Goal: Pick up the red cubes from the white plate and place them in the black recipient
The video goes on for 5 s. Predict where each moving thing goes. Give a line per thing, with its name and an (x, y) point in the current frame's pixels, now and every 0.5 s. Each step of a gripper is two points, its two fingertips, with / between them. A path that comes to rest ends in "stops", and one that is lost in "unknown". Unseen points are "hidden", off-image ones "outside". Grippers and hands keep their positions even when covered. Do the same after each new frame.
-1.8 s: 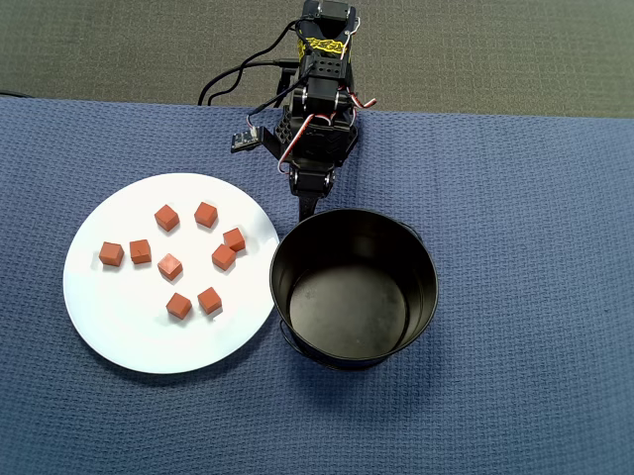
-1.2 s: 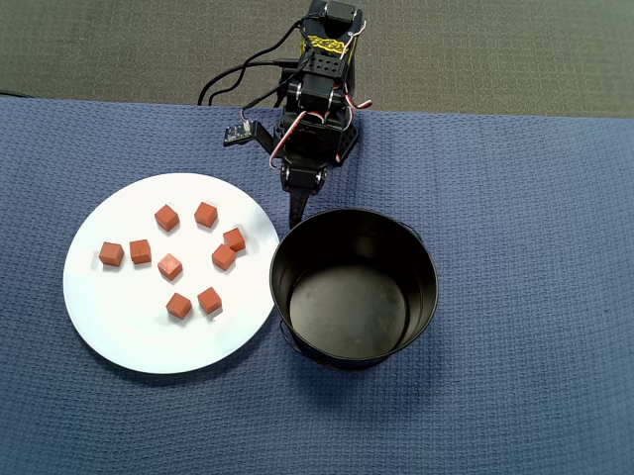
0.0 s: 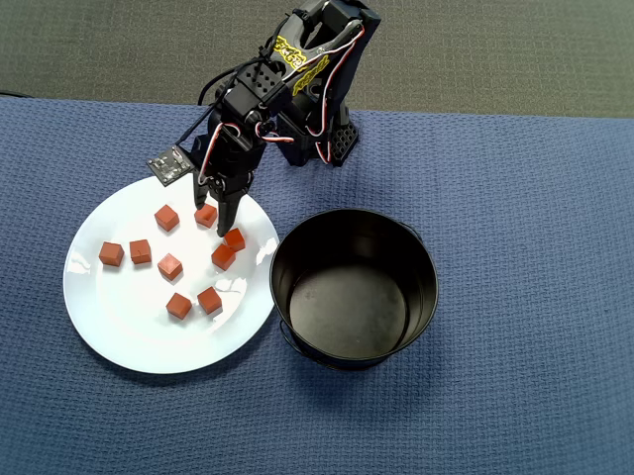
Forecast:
red cube: (234, 239) (234, 239) (234, 239) (234, 239) (234, 239) (234, 238) (234, 210) (293, 222) (368, 293) (391, 330) (391, 330)
gripper: (200, 215)/(213, 229) (221, 232)/(239, 248) (231, 235)/(248, 252) (221, 235)/(235, 253) (225, 235)/(235, 250) (229, 235)/(236, 247) (226, 221)/(227, 224) (283, 210)/(284, 212) (346, 234)/(369, 257) (194, 229)/(217, 251) (193, 245)/(215, 263)

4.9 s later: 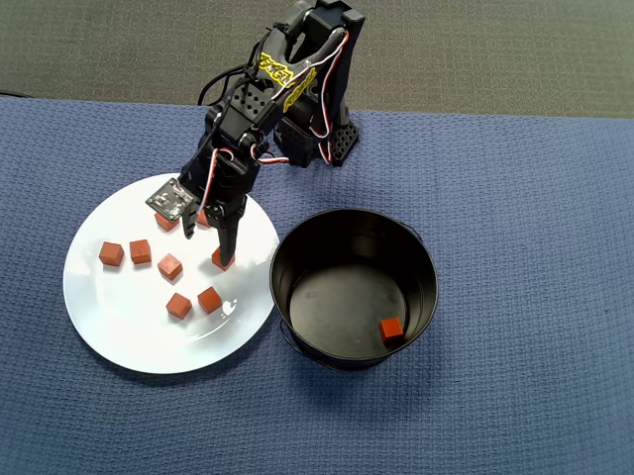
red cube: (223, 257) (222, 254) (220, 250) (258, 225) (337, 268) (375, 298) stops
red cube: (206, 215) (206, 215) (206, 215) (206, 215) (206, 215) (206, 215) (206, 215) (206, 215) (206, 215) (206, 215) (246, 224)
gripper: (190, 244)/(213, 262) (216, 258)/(238, 273) (219, 258)/(222, 261) (243, 206)/(245, 209) (324, 252)/(348, 268) (205, 204)/(241, 236) (205, 211)/(245, 236) (196, 211)/(234, 237) (190, 213)/(225, 238) (193, 216)/(217, 232) (192, 221)/(195, 223)

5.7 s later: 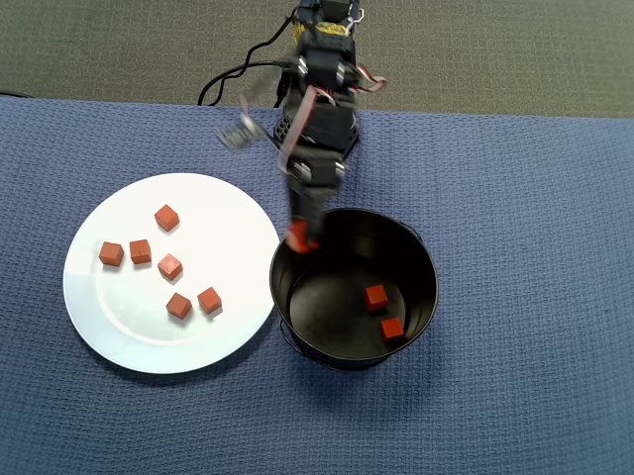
red cube: (302, 237) (346, 294) (355, 306) (355, 306) (355, 306) (355, 306) (355, 306) (355, 306) (366, 329) (369, 334) (369, 334)
red cube: (166, 218) (166, 218) (166, 218) (166, 218) (166, 218) (167, 216) (177, 206) (288, 239) (344, 264) (351, 268) (351, 268)
gripper: (298, 237)/(300, 238) (259, 225)/(290, 253) (150, 213)/(184, 249) (149, 212)/(179, 243) (152, 214)/(180, 243) (151, 216)/(155, 220) (157, 211)/(159, 213) (275, 242)/(277, 243) (292, 238)/(321, 266) (157, 258)/(182, 284) (154, 278)/(179, 300)

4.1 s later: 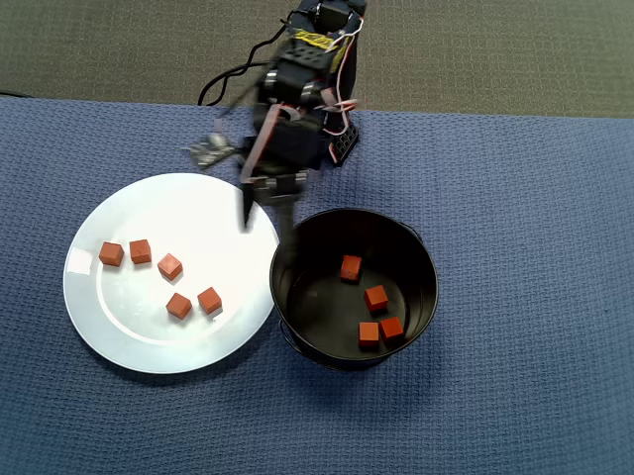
red cube: (375, 298) (375, 298) (375, 298) (375, 298) (375, 298) (375, 298) (375, 298) (375, 298) (382, 302) (390, 307) (390, 307)
red cube: (178, 306) (178, 306) (178, 306) (178, 306) (178, 306) (178, 306) (170, 295) (184, 241) (264, 262) (358, 305) (358, 305)
gripper: (254, 236)/(283, 265) (154, 264)/(178, 287) (154, 281)/(178, 303) (153, 292)/(175, 311) (169, 301)/(189, 317) (172, 306)/(188, 319) (171, 304)/(174, 306) (163, 234)/(164, 236) (343, 255)/(345, 258) (235, 266)/(267, 292) (172, 285)/(200, 313)

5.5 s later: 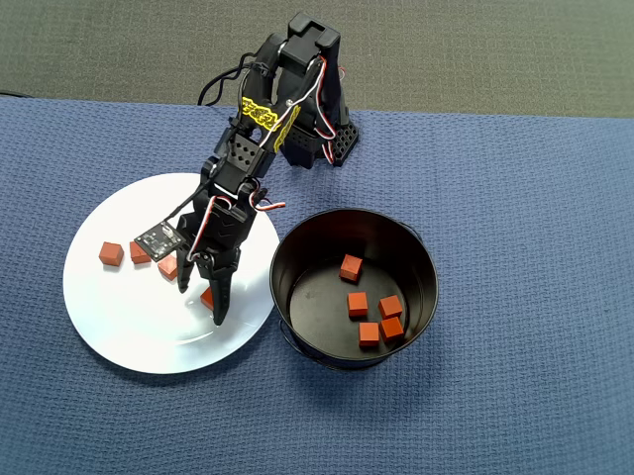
red cube: (213, 298) (213, 298) (212, 285) (239, 243) (361, 281) (366, 292) (371, 302) (374, 309) stops
gripper: (184, 299)/(208, 322) (207, 300)/(226, 317) (206, 303)/(208, 305) (221, 228)/(222, 231) (353, 259)/(364, 269) (223, 260)/(254, 290) (160, 230)/(197, 258) (149, 247)/(186, 274) (155, 252)/(188, 277) (162, 264)/(189, 284) (168, 271)/(179, 279)

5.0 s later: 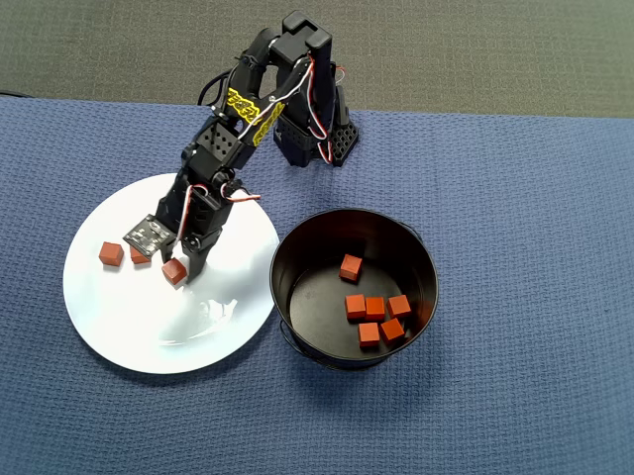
red cube: (174, 271) (226, 270) (277, 270) (348, 273) (380, 283) (392, 287) stops
gripper: (168, 271)/(179, 279) (160, 256)/(163, 259) (230, 254)/(232, 256) (374, 265)/(391, 275) (181, 261)/(204, 284) (120, 248)/(138, 275) (135, 233)/(143, 259) (129, 238)/(134, 262) (126, 242)/(129, 256) (134, 247)/(136, 260) (137, 248)/(138, 250)

